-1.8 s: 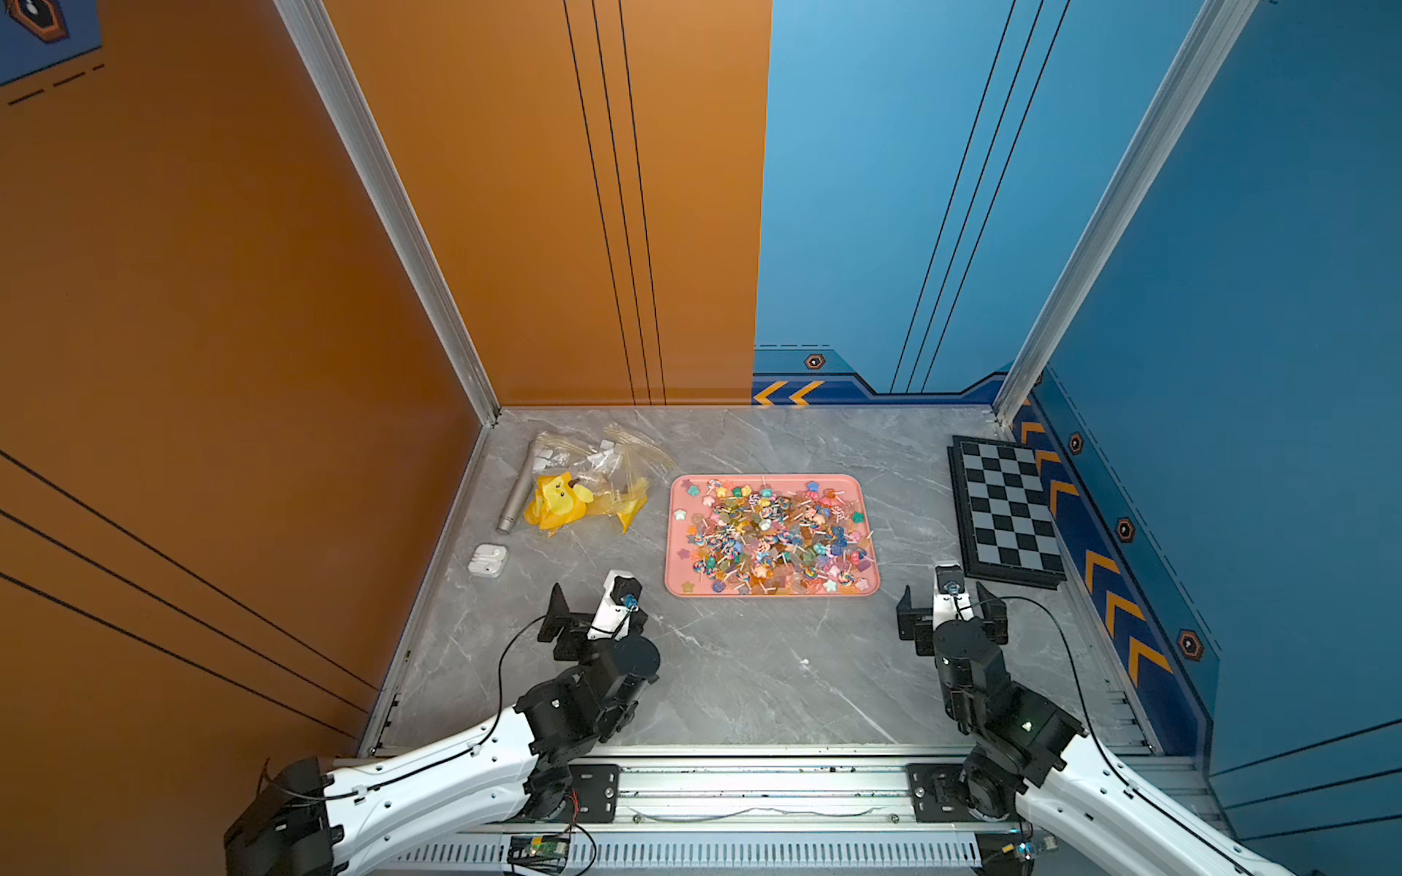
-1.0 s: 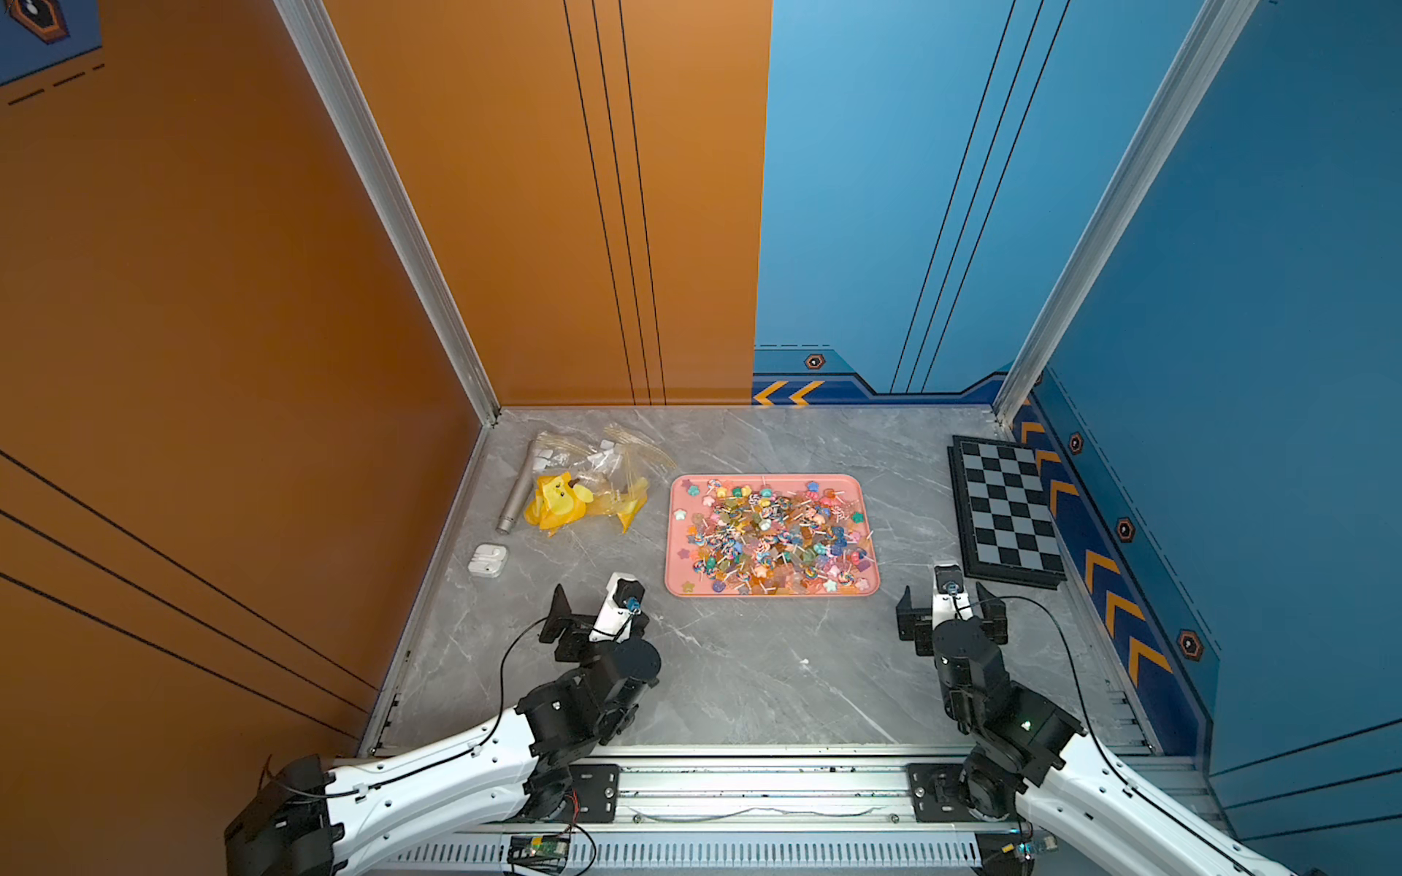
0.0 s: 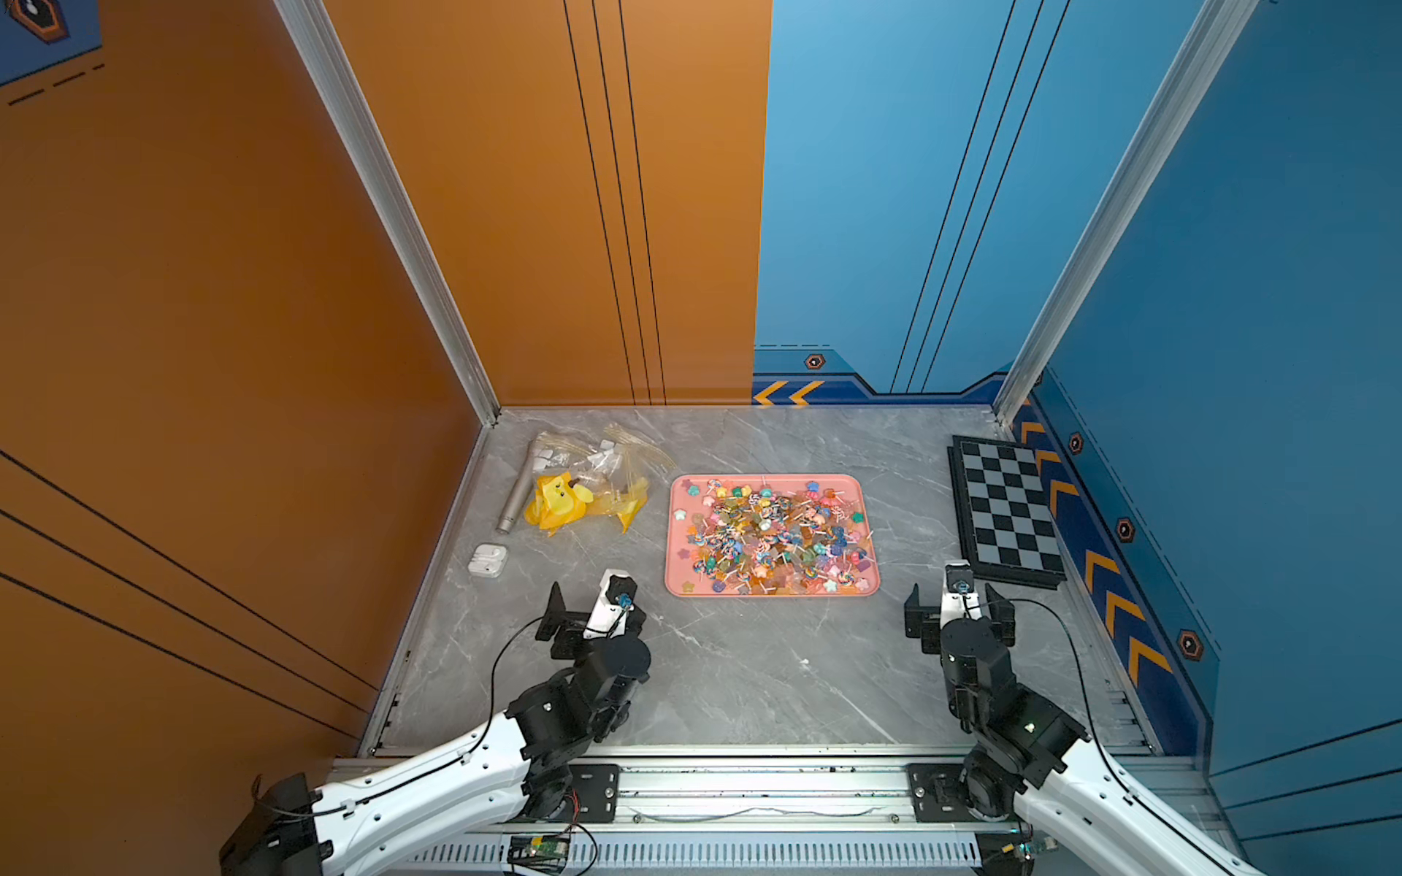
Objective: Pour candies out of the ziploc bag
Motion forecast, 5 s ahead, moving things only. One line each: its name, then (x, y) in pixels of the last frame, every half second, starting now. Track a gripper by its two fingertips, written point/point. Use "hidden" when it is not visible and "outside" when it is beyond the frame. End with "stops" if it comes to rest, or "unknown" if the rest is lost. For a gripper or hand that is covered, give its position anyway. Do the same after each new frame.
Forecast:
robot's left gripper: (557, 585)/(616, 591) (556, 583)/(613, 591) (553, 578)/(609, 584) (554, 572)/(610, 578) (552, 569)/(608, 574) (547, 564)/(605, 566) (556, 561)/(613, 566) (556, 553)/(613, 556) (560, 550)/(616, 553) (549, 545)/(606, 545) (547, 541)/(602, 539)
robot's right gripper: (917, 588)/(983, 587) (921, 584)/(986, 586) (923, 579)/(987, 584) (926, 570)/(990, 578) (923, 567)/(986, 576) (905, 553)/(966, 555) (900, 544)/(961, 546) (913, 537)/(975, 543) stops

